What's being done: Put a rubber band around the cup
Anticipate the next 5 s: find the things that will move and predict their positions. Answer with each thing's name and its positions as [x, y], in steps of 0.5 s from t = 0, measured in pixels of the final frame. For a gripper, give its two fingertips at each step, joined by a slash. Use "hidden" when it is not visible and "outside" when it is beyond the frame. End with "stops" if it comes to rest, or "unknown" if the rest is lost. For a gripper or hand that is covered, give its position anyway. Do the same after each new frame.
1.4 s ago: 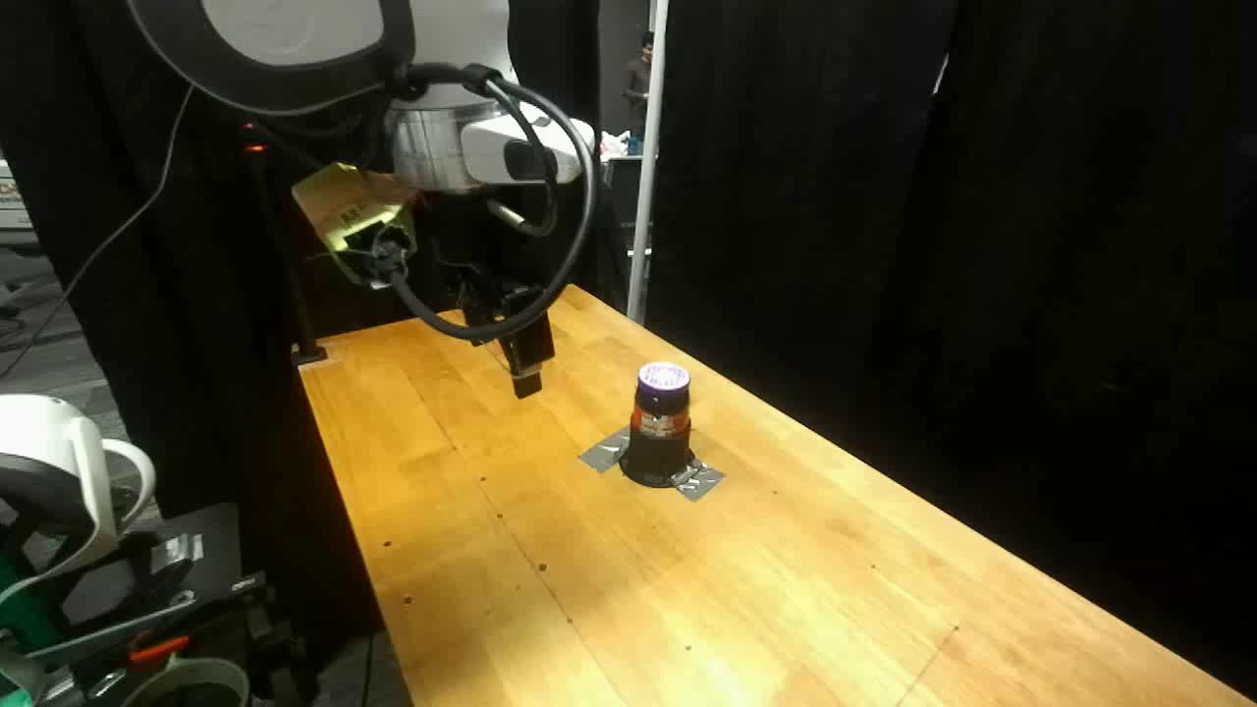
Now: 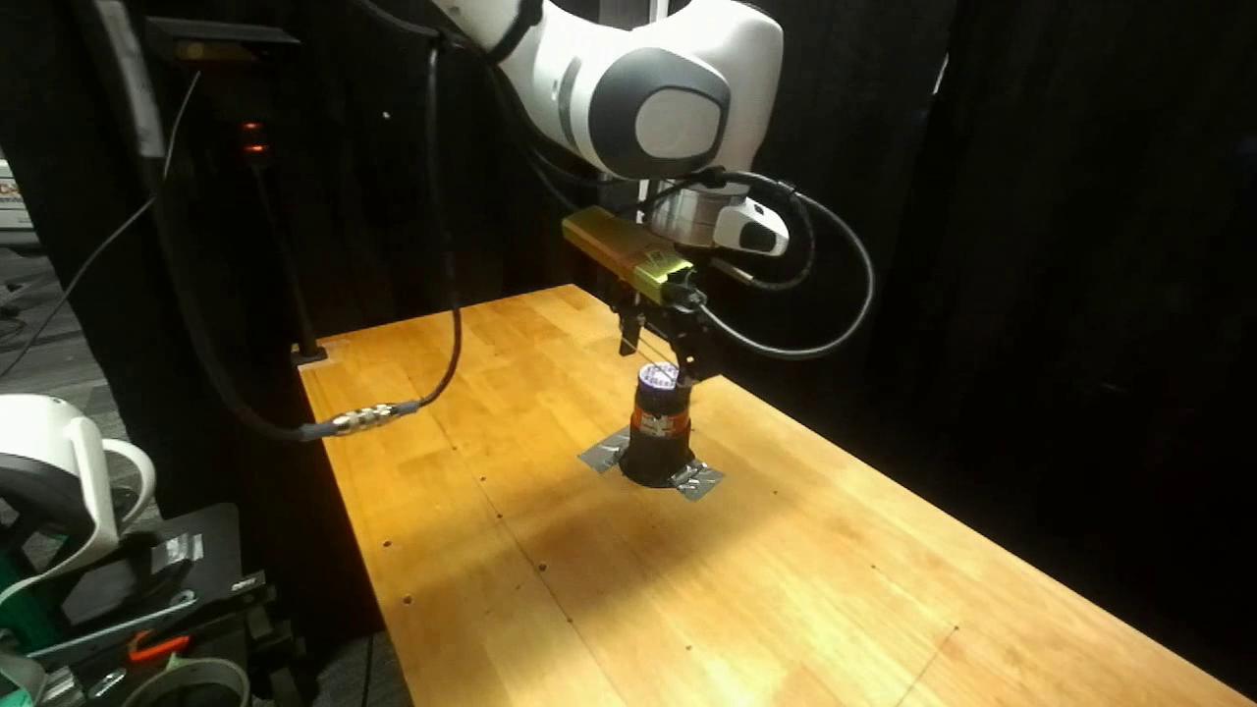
thin rubber band: [656, 357] [700, 361] [712, 364] [704, 367] [688, 371] [673, 374] [661, 382] [649, 390] [638, 398] stops
gripper: [677, 398]/[627, 356] [731, 390]/[681, 357] [737, 397]/[689, 367] [730, 384]/[684, 355] [689, 385]/[642, 354] [693, 400]/[647, 369] [691, 412]/[644, 380] [683, 407]/[636, 375] [652, 429]/[606, 396] [666, 422]/[630, 402] [629, 432]/[598, 412]

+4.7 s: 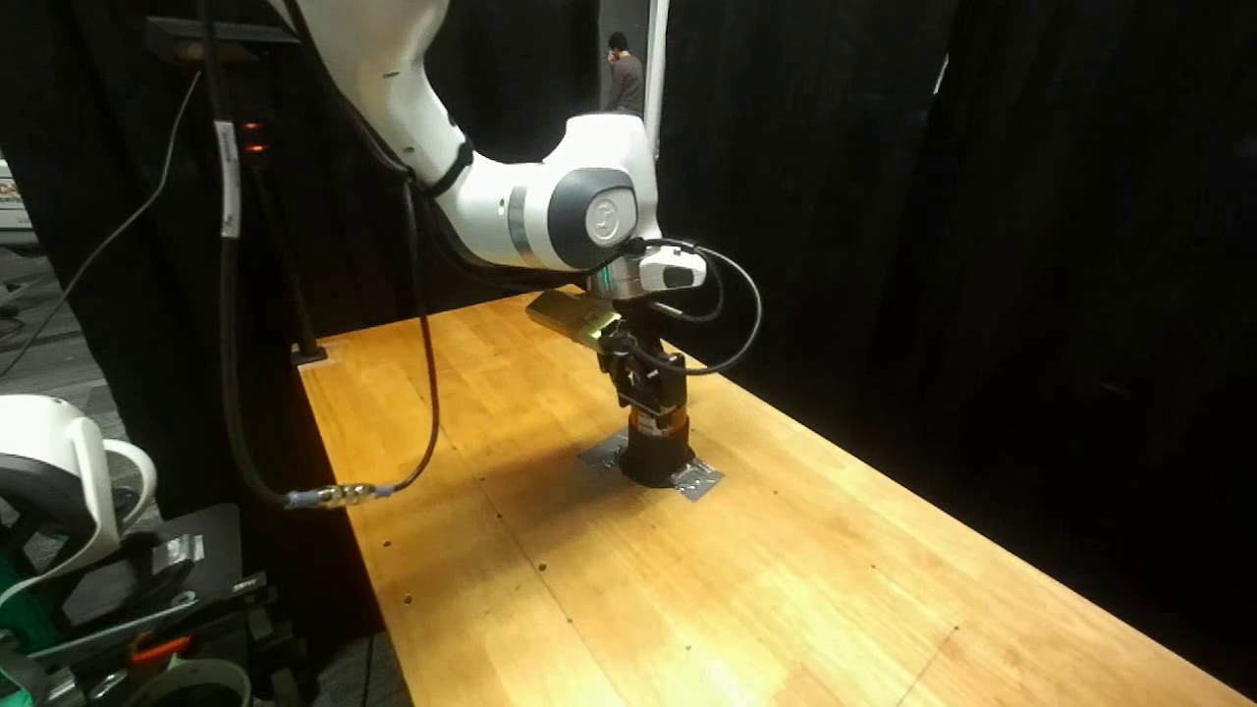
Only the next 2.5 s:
thin rubber band: [650, 401] [624, 402] [639, 397] [664, 397] stops
gripper: [662, 422]/[627, 403] [594, 432]/[564, 409] [590, 399]/[579, 392] [618, 342]/[617, 341] [577, 386]/[566, 379] [570, 387]/[544, 367]

